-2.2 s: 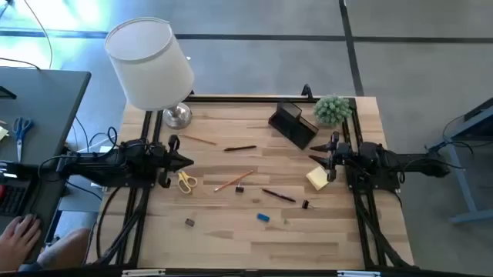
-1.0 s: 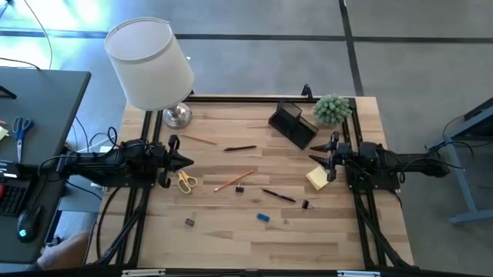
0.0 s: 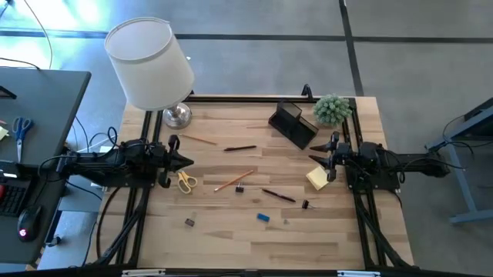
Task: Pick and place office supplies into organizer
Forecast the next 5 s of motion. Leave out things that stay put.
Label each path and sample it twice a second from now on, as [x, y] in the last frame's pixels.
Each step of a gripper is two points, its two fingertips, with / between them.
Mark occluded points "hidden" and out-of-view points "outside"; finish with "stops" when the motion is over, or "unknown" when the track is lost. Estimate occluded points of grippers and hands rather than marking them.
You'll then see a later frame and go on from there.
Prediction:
black pen: [240, 148] [240, 148] [240, 148] [240, 148] [240, 148] [240, 148] [240, 148] [240, 148] [240, 147] [247, 155] [250, 163]
robot's left gripper: [194, 162]/[194, 162] [194, 162]/[194, 162] [193, 164]/[193, 164] [188, 147]/[188, 147] [209, 151]/[209, 156] [236, 150]/[238, 159] [237, 145]/[238, 152] [237, 145]/[238, 149] [237, 150]/[237, 150] [244, 156]/[244, 156] [248, 160]/[247, 161]
robot's right gripper: [309, 156]/[310, 149] [309, 156]/[310, 149] [309, 156]/[310, 149] [309, 156]/[310, 149] [309, 155]/[310, 149] [310, 151]/[311, 145] [310, 151]/[311, 144] [310, 152]/[311, 145] [312, 144]/[313, 139] [301, 147]/[303, 141] [270, 154]/[272, 148]

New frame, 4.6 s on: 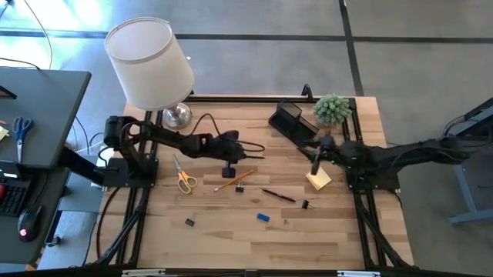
black pen: [248, 157] [251, 165] [253, 171] [254, 171] [254, 171] [254, 167] [252, 156] [247, 152] [245, 148] [247, 140] [250, 132]
robot's left gripper: [245, 156]/[245, 156] [247, 161]/[247, 161] [250, 170]/[250, 170] [251, 169]/[251, 169] [250, 170]/[250, 171] [250, 165]/[249, 168] [248, 153]/[248, 162] [232, 159]/[232, 166] [225, 165]/[225, 168] stops
robot's right gripper: [296, 148]/[298, 142] [265, 155]/[267, 148] [257, 168]/[258, 162] [256, 174]/[256, 168] [255, 174]/[255, 170] [256, 170]/[256, 170] [256, 159]/[256, 159] [245, 154]/[246, 148] [232, 153]/[233, 148] [234, 154]/[234, 151] [233, 145]/[233, 144]

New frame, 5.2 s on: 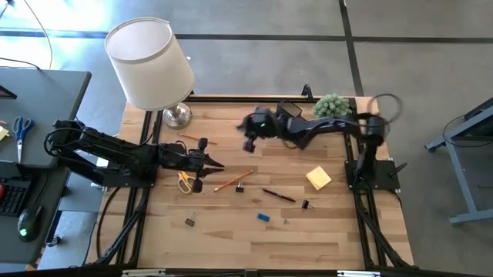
black pen: [251, 129] [285, 106] [290, 97] [289, 100] [287, 107] [287, 111] stops
black pen: [279, 195] [279, 195] [279, 195] [279, 195] [279, 195] [279, 195] [279, 195] [279, 195] [279, 195] [277, 172] [275, 135]
robot's right gripper: [239, 129]/[239, 128] [283, 96]/[284, 95] [281, 90]/[282, 89] [281, 91]/[283, 89] [277, 96]/[281, 92] [257, 145]/[258, 139] [265, 183]/[266, 177] [269, 195]/[271, 189] [270, 193]/[272, 188] [270, 192]/[270, 191] [264, 137]/[265, 136]

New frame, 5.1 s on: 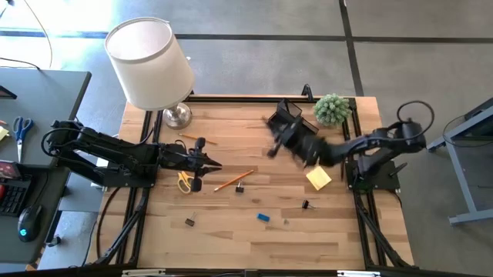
black pen: [274, 128] [288, 95] [287, 97] [287, 109] stops
robot's left gripper: [222, 166]/[222, 168] [222, 165]/[222, 167] [225, 165]/[225, 167] [225, 165]/[224, 168] [223, 168]/[223, 170] [218, 162]/[219, 164] [209, 177]/[209, 179] [200, 177]/[199, 179] [191, 184]/[191, 186] [192, 180]/[186, 190] [188, 179]/[182, 186]
robot's right gripper: [267, 123]/[268, 122] [283, 92]/[283, 92] [283, 93]/[284, 93] [281, 95]/[285, 91] [271, 119]/[275, 113] [270, 155]/[273, 148] [263, 160]/[266, 153] [256, 159]/[258, 152] [255, 159]/[257, 151] [256, 167]/[257, 159] [257, 168]/[258, 161]

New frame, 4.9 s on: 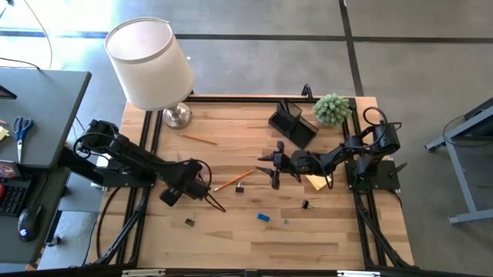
yellow-handled scissors: hidden hidden hidden hidden hidden [235, 171] [244, 172] [253, 172] [255, 173] [259, 168] [272, 152]
orange pencil: [234, 181] [234, 181] [234, 181] [234, 181] [234, 181] [235, 181] [235, 181] [236, 181] [236, 183] [240, 189] [251, 201]
black binder clip: [240, 188] [240, 188] [240, 188] [240, 188] [240, 188] [240, 194] [240, 211] [241, 227] [241, 234] stops
robot's left gripper: [188, 179]/[181, 186] [188, 181]/[182, 185] [192, 182]/[187, 186] [194, 186]/[192, 188] [216, 183]/[214, 186] [247, 158]/[247, 158] [245, 154]/[245, 154] [240, 156]/[240, 156] [237, 158]/[237, 158] [237, 159]/[237, 159] [228, 162]/[228, 162]
robot's right gripper: [256, 168]/[258, 160] [257, 172]/[258, 165] [258, 173]/[259, 166] [258, 173]/[259, 166] [258, 172]/[260, 165] [277, 161]/[281, 153] [278, 175]/[281, 168] [274, 176]/[277, 170] [271, 175]/[273, 170] [272, 177]/[272, 175] [283, 156]/[283, 156]

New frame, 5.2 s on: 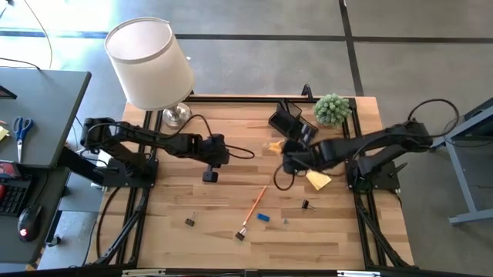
yellow-handled scissors: [277, 146] hidden hidden hidden hidden [303, 115] stops
robot's right gripper: [290, 142]/[291, 142] [306, 107]/[306, 106] [311, 101]/[311, 101] [315, 101]/[315, 101] [318, 101]/[318, 101] [325, 104]/[325, 104] [326, 102]/[326, 101] [320, 101]/[320, 100] [316, 100]/[316, 97] [307, 98]/[309, 90] [324, 111]/[328, 106]

